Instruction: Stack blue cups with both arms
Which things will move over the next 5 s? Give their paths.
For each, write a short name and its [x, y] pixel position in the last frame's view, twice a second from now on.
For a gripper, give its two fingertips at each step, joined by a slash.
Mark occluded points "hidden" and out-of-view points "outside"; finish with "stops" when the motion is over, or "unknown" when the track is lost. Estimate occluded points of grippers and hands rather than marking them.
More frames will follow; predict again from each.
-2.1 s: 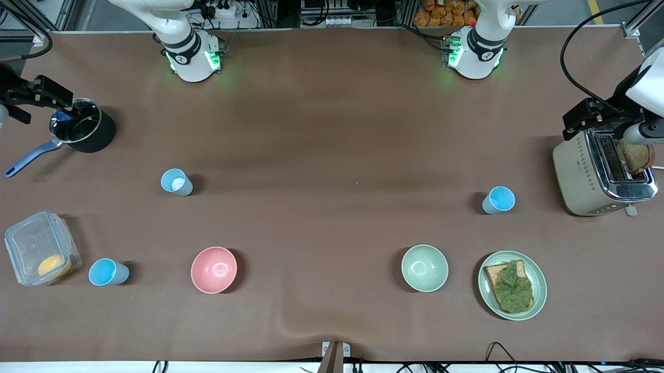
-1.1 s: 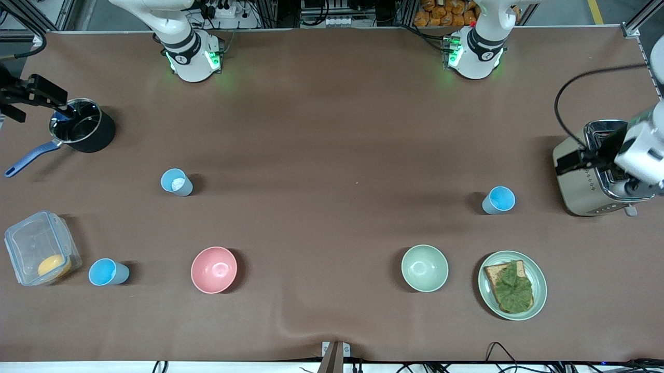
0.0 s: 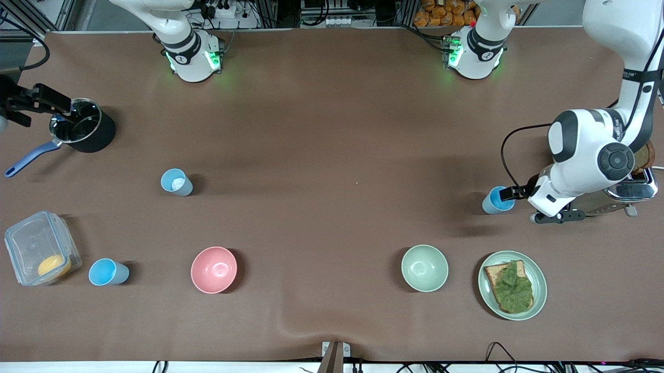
pale blue cup: [176, 182] [176, 182] [176, 182] [176, 182] [176, 182] [177, 182] [179, 183] [191, 183] [221, 182] [288, 164] [327, 163]
bright blue cup: [498, 200] [498, 200] [498, 200] [498, 200] [496, 198] [493, 194] [488, 173] [507, 157] [502, 152] stops
robot's left gripper: [503, 199]/[531, 196] [498, 200]/[526, 197] [497, 200]/[523, 197] [496, 199]/[513, 198] [503, 199]/[504, 198] [504, 199]/[505, 199] [496, 174]/[497, 174] [522, 157]/[524, 157] [513, 153]/[515, 153] stops
robot's right gripper: [33, 123]/[76, 119] [41, 122]/[83, 118] [75, 151]/[111, 147] [119, 171]/[151, 167] [137, 179]/[165, 176] [140, 187]/[167, 184] [152, 187]/[169, 185] [175, 186]/[176, 186] [204, 186]/[204, 186] [283, 162]/[284, 162] [317, 164]/[317, 164]

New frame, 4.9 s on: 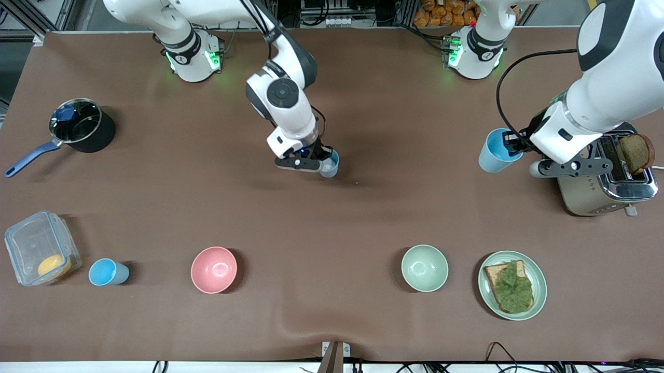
bright blue cup: [499, 150] [501, 151] [496, 150] [456, 142] [392, 137] [346, 141] [329, 149] [328, 155] [327, 161] stops
robot's left gripper: [511, 153]/[512, 153] [512, 153]/[514, 153] [511, 153]/[512, 153] [470, 144]/[472, 144] [400, 137]/[401, 137] [345, 135]/[346, 135] [339, 148]/[340, 148] [338, 159]/[339, 159] [334, 161]/[335, 161] [336, 161]/[338, 161] [326, 163]/[346, 164]
robot's right gripper: [316, 162]/[317, 162] [317, 168]/[320, 168] [305, 171]/[327, 176] [274, 178]/[305, 184] [199, 176]/[234, 178] [112, 144]/[151, 141] [67, 139]/[107, 135] [56, 142]/[98, 139] [47, 141]/[89, 140] [50, 143]/[91, 142] [51, 145]/[93, 143]

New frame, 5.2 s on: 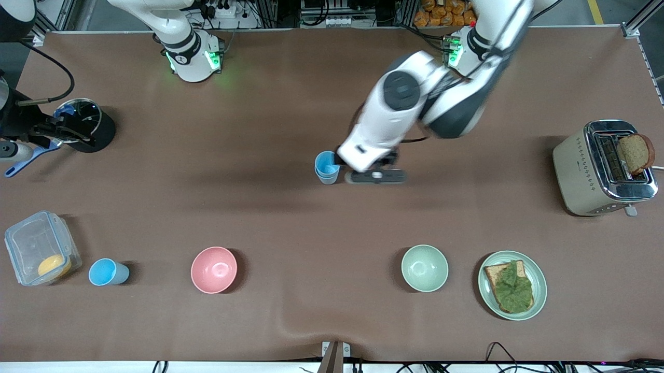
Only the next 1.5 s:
robot's left gripper: [341, 167]/[373, 166] [445, 171]/[481, 161] [520, 161]/[558, 151] [546, 148]/[587, 144]

